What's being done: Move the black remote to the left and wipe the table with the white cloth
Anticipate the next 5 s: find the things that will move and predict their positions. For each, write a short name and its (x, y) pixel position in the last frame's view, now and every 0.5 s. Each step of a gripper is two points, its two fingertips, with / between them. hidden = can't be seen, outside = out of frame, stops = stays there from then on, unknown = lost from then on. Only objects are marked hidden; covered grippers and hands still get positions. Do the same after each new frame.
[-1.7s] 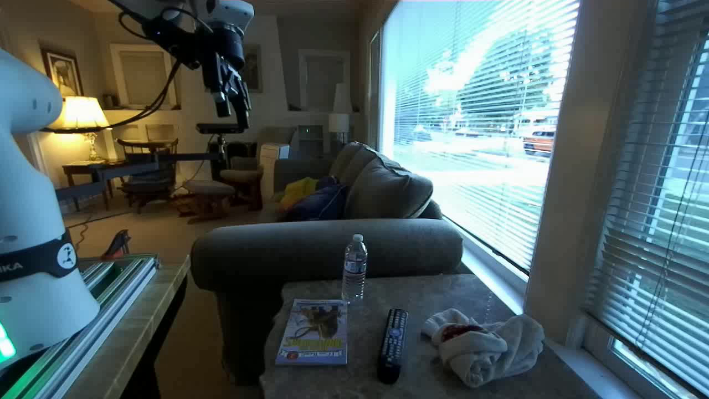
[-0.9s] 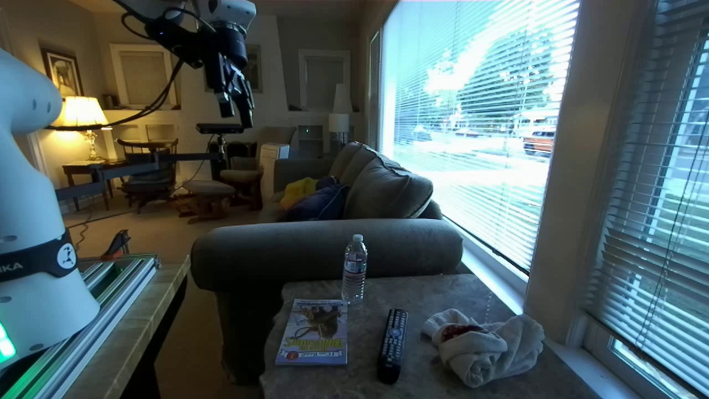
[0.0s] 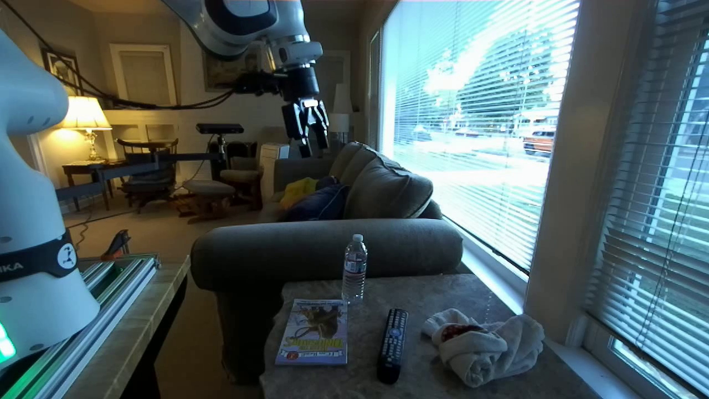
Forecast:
gripper: (309, 156)/(325, 148) (330, 164)/(350, 154) (328, 180)/(340, 172) (360, 211)/(356, 206) (364, 213)/(357, 209) (364, 213)/(358, 209) (383, 210)/(364, 204) (400, 237)/(369, 230) (421, 246)/(388, 241) (428, 252)/(393, 249) (437, 270)/(399, 269)

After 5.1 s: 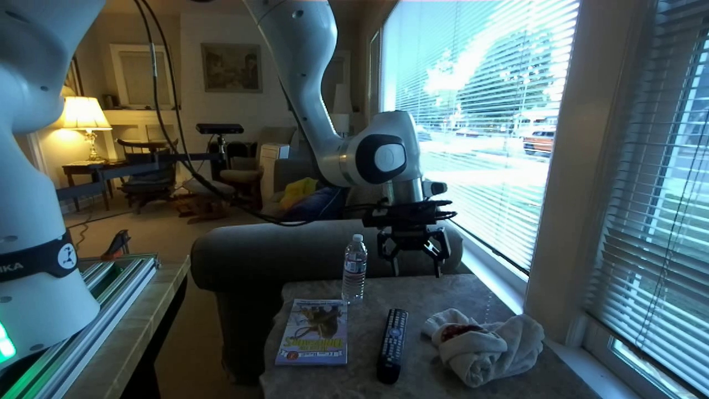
black remote: (392, 345) (392, 345) (392, 345) (392, 345) (392, 345) (392, 345) (392, 345) (391, 345) (392, 340) (394, 316) (398, 291)
gripper: (437, 275)/(399, 274) (430, 289)/(391, 290) (423, 305)/(385, 304) (425, 301)/(387, 301) (429, 309)/(390, 308) (415, 327)/(377, 323) (410, 335)/(374, 331) (405, 340)/(380, 337) (404, 340)/(384, 338) (402, 310)/(383, 310) (410, 280)/(393, 281)

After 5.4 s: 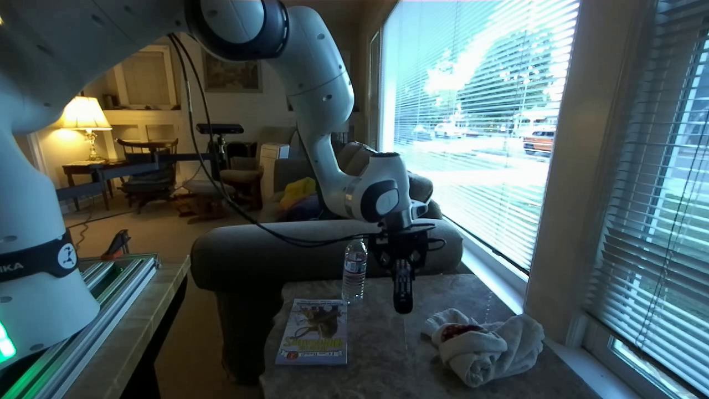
gripper: (413, 278)/(396, 279) (414, 279)/(397, 280) (414, 277)/(398, 274) (412, 275)/(400, 270) (414, 281)/(404, 275) (414, 285)/(406, 278) (411, 292)/(404, 284) (411, 293)/(404, 285) (415, 292)/(404, 279) (427, 279)/(413, 266) (448, 267)/(426, 258)

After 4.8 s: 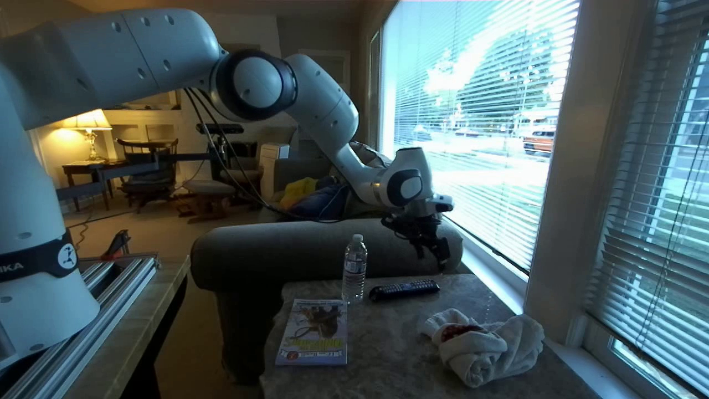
white cloth: (485, 347) (485, 347) (485, 347) (485, 347) (485, 348) (484, 347) (477, 340) (471, 334) (472, 333) (479, 335) (483, 339)
gripper: (441, 269)/(422, 259) (457, 272)/(432, 263) (467, 295)/(439, 284) (471, 316)/(444, 304) (478, 333)/(451, 321) (476, 344)/(462, 338) (459, 335)/(456, 334) (448, 323)/(446, 322) (450, 315)/(448, 314) (467, 307)/(465, 305) (485, 310)/(483, 308)

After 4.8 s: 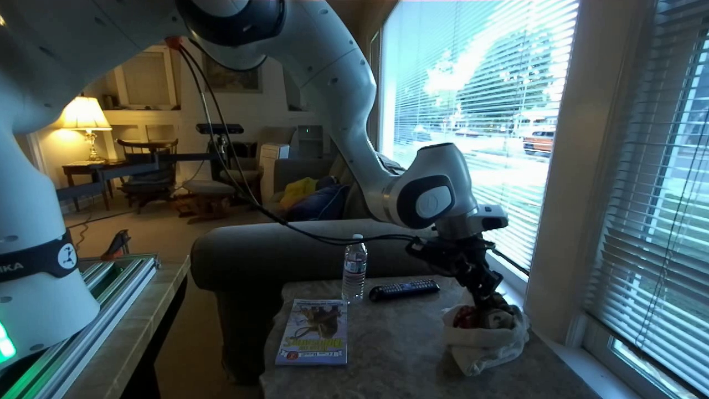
white cloth: (485, 336) (480, 344) (462, 345) (449, 337) (442, 336) (456, 343) (465, 354) (447, 330) (438, 320) (453, 350) (453, 350)
gripper: (483, 306)/(481, 305) (469, 321)/(467, 319) (421, 343)/(419, 341) (404, 335)/(402, 334) (395, 335)/(392, 334) (438, 347)/(435, 345) (455, 369)/(453, 368) (436, 341)/(434, 340) (426, 331)/(424, 330) (444, 366)/(441, 365) (446, 378)/(443, 377)

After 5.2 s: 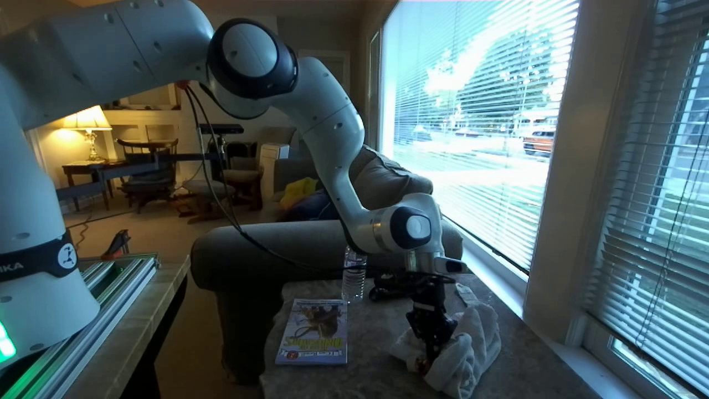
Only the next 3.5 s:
white cloth: (452, 347) (454, 353) (455, 358) (443, 345) (426, 325) stops
gripper: (437, 362)/(434, 361) (429, 350)/(427, 349) (444, 382)/(441, 380) (433, 366)/(431, 365) (410, 336)/(408, 335) (411, 335)/(406, 334) (435, 324)/(414, 317) (457, 299)/(428, 289)

